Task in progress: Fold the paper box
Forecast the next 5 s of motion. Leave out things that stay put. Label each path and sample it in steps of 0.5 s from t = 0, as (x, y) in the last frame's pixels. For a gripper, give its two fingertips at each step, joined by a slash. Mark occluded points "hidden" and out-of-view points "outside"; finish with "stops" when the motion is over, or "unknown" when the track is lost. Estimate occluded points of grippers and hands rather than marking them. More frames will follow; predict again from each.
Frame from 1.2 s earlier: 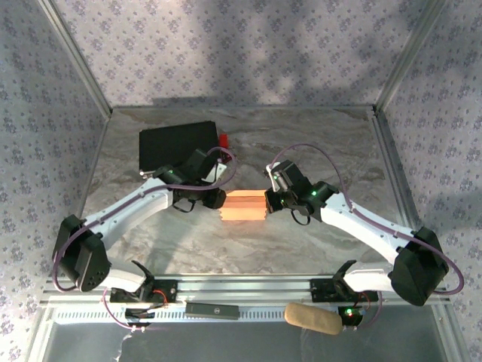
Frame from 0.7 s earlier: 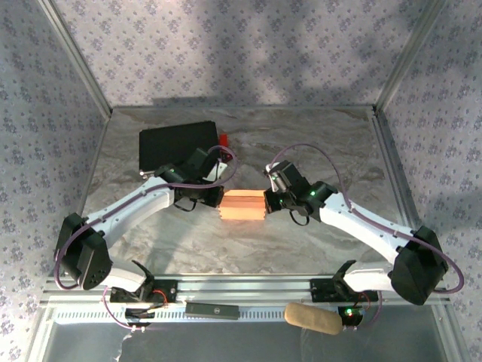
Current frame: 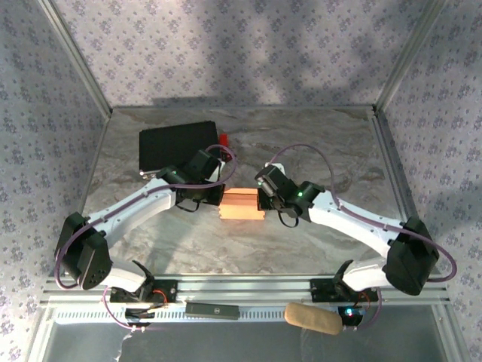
robot's left gripper: (219, 196)/(220, 197) (220, 196)/(220, 196) (218, 200)/(218, 200) (219, 204)/(219, 204) (221, 205)/(221, 205) (221, 205)/(221, 205) (220, 205)/(223, 206) (209, 197)/(221, 197) (211, 202)/(223, 200) (217, 206)/(224, 204) (219, 207)/(223, 206)
robot's right gripper: (264, 196)/(265, 196) (265, 197)/(265, 197) (264, 202)/(264, 202) (257, 209)/(266, 207) (258, 202)/(274, 212) (258, 199)/(264, 220) (263, 200)/(266, 215) (264, 202)/(266, 212) (264, 203)/(266, 212) (264, 204)/(266, 212) (267, 205)/(272, 217)

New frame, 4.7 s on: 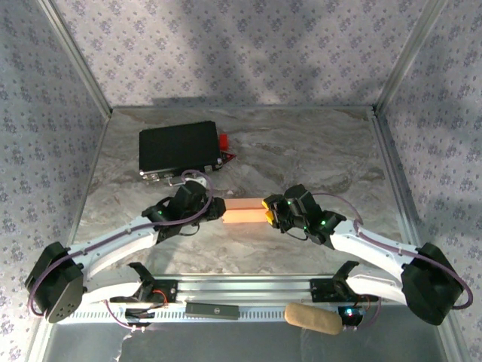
orange paper box: (245, 210) (245, 212) (245, 213) (244, 213) (243, 214) (243, 218) (247, 219) (251, 219) stops
robot's left gripper: (218, 206)/(223, 205) (219, 207)/(223, 206) (219, 207)/(223, 207) (218, 209)/(222, 208) (217, 209)/(220, 208) (220, 213)/(223, 213) (225, 225)/(228, 225) (202, 210)/(214, 208) (149, 199)/(176, 191) (127, 195)/(155, 190) (139, 179)/(165, 179)
robot's right gripper: (264, 204)/(267, 213) (269, 206)/(274, 218) (268, 208)/(272, 214) (268, 207)/(270, 209) (268, 209)/(279, 215) (247, 210)/(258, 229) (250, 205)/(257, 224) (264, 210)/(274, 230) (324, 189)/(348, 205) (344, 189)/(371, 202) (338, 181)/(364, 189)

